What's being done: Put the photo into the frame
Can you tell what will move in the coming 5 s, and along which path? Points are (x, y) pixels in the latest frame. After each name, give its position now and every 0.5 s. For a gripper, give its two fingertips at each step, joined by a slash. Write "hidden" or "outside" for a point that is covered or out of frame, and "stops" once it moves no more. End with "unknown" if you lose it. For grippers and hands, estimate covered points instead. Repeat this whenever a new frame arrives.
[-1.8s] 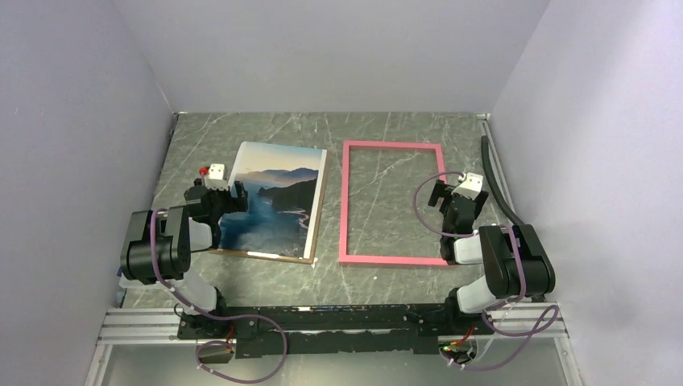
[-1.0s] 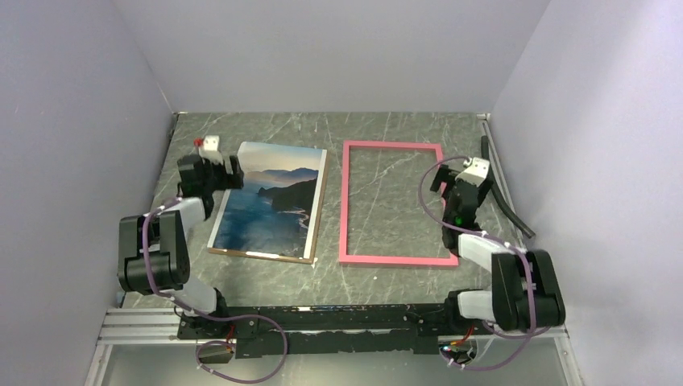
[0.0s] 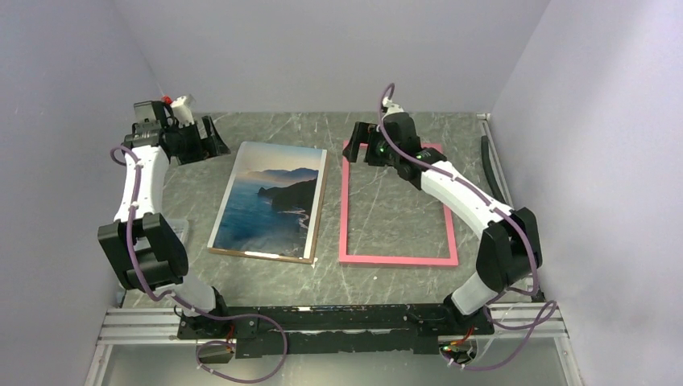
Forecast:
pink wooden picture frame: (396, 200) (396, 200) (396, 200) (394, 200) (367, 187) (339, 179) (325, 175) (334, 171) (347, 168) (361, 167) (373, 166)
robot's left gripper: (206, 157)/(229, 151) (203, 162)/(225, 154) (204, 171)/(225, 162) (204, 175)/(226, 166) (218, 183)/(241, 177) (246, 177)/(269, 177) (269, 170)/(291, 174) (291, 157)/(313, 165) (317, 155)/(340, 165) (340, 150)/(363, 164) (339, 152)/(362, 165)
robot's right gripper: (346, 152)/(373, 155) (325, 175)/(354, 173) (332, 190)/(356, 188) (335, 194)/(347, 194) (320, 180)/(327, 181) (295, 148)/(301, 151) (290, 138)/(294, 143) (296, 122)/(309, 138) (321, 121)/(340, 139) (348, 120)/(371, 129) (368, 134)/(387, 139)

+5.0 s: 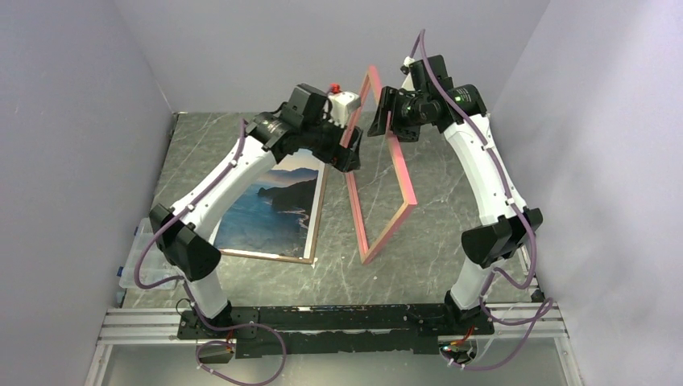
pink wooden picture frame: (374, 166) (383, 172) (371, 186) (373, 191) (374, 198) (376, 204) (381, 204) (386, 204) stops
robot's left gripper: (335, 152)/(358, 165) (293, 163)/(318, 174) (289, 176)/(312, 189) (286, 182)/(308, 196) (283, 189)/(304, 203) (218, 173)/(245, 176) (191, 184)/(218, 184) (191, 192)/(218, 192) (189, 190)/(214, 190) (199, 191)/(221, 192) (207, 192)/(224, 193)
robot's right gripper: (370, 134)/(389, 139) (399, 163)/(413, 165) (411, 195)/(420, 196) (421, 201)/(433, 201) (417, 201)/(434, 203) (325, 190)/(349, 190) (322, 204)/(340, 203) (333, 209)/(355, 207) (302, 185)/(329, 189) (300, 195)/(325, 201) (298, 192)/(323, 198)

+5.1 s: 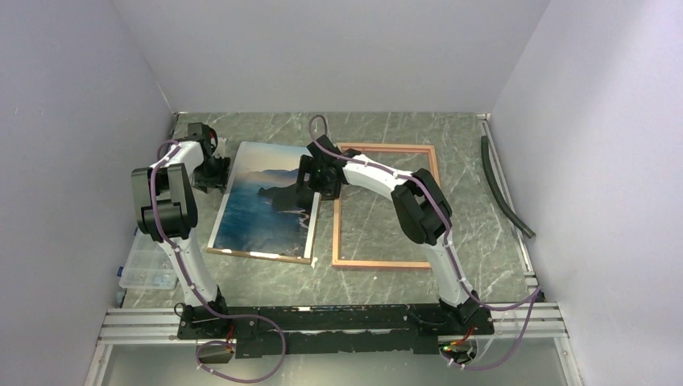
coastal landscape photo: (268, 198) (268, 198) (267, 198) (264, 199) (263, 200) (263, 196) (263, 194) (258, 198) (250, 201) (260, 205) (258, 206)
brown backing board: (270, 202) (270, 202) (269, 202) (268, 202) (268, 203) (273, 203) (277, 204) (277, 204) (278, 204) (284, 205) (285, 205)
clear plastic sheet: hidden hidden hidden hidden hidden hidden (266, 193) (272, 196) (291, 193) (348, 179) (392, 170)
robot's left gripper: (209, 192)/(224, 193) (217, 193)/(224, 193) (217, 193)/(224, 193) (218, 192)/(224, 193) (219, 193)/(224, 193) (222, 194)/(227, 195) (222, 199)/(229, 199) (213, 195)/(222, 196) (216, 199)/(222, 200) (229, 198)/(236, 200) (279, 171)/(294, 180)
robot's right gripper: (297, 191)/(322, 198) (297, 188)/(320, 196) (294, 185)/(318, 192) (286, 188)/(312, 191) (286, 196)/(311, 196) (263, 175)/(280, 179) (272, 178)/(288, 184) (286, 183)/(295, 189) (315, 173)/(315, 174) (362, 152)/(362, 152) (414, 144)/(414, 144)

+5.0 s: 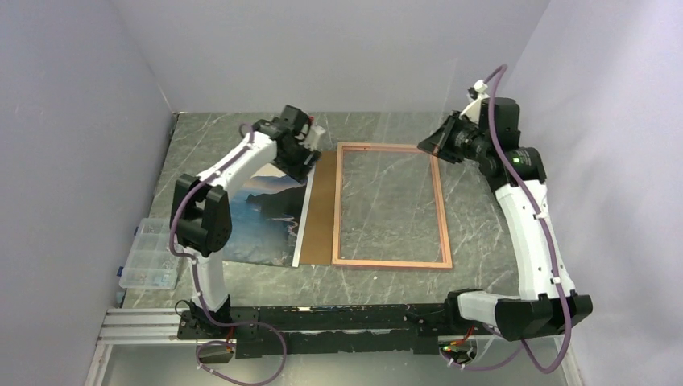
coastal landscape photo: (258, 206) (257, 206) (257, 206) (255, 205) (246, 201) stops
brown backing board: (285, 205) (285, 205) (285, 205) (283, 204) (269, 201) stops
clear plastic sheet: (396, 170) (414, 175) (414, 179) (412, 184) (409, 188) (410, 188) (411, 188) (409, 189) (394, 181) (361, 163) (367, 196)
robot's left gripper: (288, 173)/(304, 183) (319, 194)/(331, 206) (321, 192)/(333, 205) (326, 192)/(339, 205) (305, 185)/(318, 197) (326, 184)/(348, 196) (335, 199)/(349, 207) (328, 201)/(335, 206) (317, 196)/(337, 210) (267, 139)/(293, 143) (271, 179)/(294, 182)
robot's right gripper: (421, 145)/(421, 145) (449, 155)/(449, 155) (447, 161)/(447, 161) (442, 169)/(442, 169) (436, 175)/(436, 175) (438, 173)/(438, 173) (440, 173)/(440, 173) (437, 176)/(437, 176) (429, 177)/(429, 177) (389, 147)/(389, 147) (399, 192)/(399, 193)

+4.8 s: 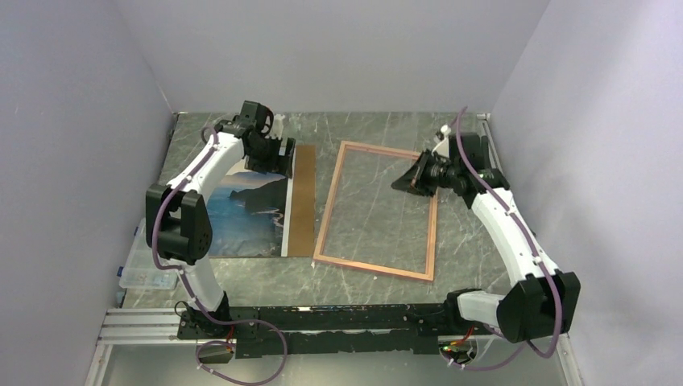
clear plastic sheet: (365, 194) (372, 199) (376, 201) (378, 203) (379, 204) (380, 204) (380, 203) (380, 203) (381, 204) (379, 200) (375, 195)
robot's left gripper: (268, 173)/(292, 176) (288, 184)/(308, 189) (302, 197)/(317, 203) (309, 198)/(323, 204) (310, 198)/(323, 203) (311, 198)/(323, 204) (312, 200)/(322, 205) (314, 201)/(323, 206) (315, 202)/(324, 207) (317, 202)/(325, 206) (319, 212)/(323, 214)
robot's right gripper: (394, 184)/(394, 184) (404, 191)/(405, 191) (407, 193)/(407, 193) (411, 193)/(411, 193) (413, 195)/(414, 195) (414, 196)/(414, 196) (413, 192)/(414, 192) (413, 192)/(413, 192) (415, 195)/(415, 196) (415, 185)/(415, 185) (405, 179)/(405, 179)

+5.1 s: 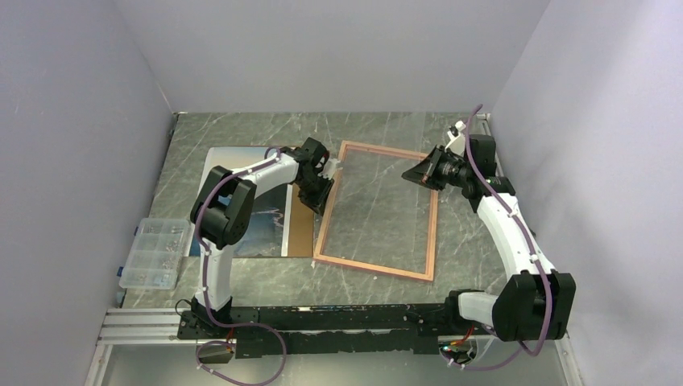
clear plastic sheet: (374, 193) (373, 194) (372, 195) (371, 196) (370, 196) (368, 196) (366, 196) (368, 202) stops
robot's right gripper: (404, 175)/(404, 175) (401, 177)/(401, 177) (401, 181)/(401, 181) (401, 184)/(401, 184) (400, 182)/(400, 182) (398, 181)/(398, 181) (393, 180)/(393, 180) (392, 184)/(392, 184) (404, 197)/(404, 198) (404, 206)/(405, 206) (397, 194)/(397, 194)

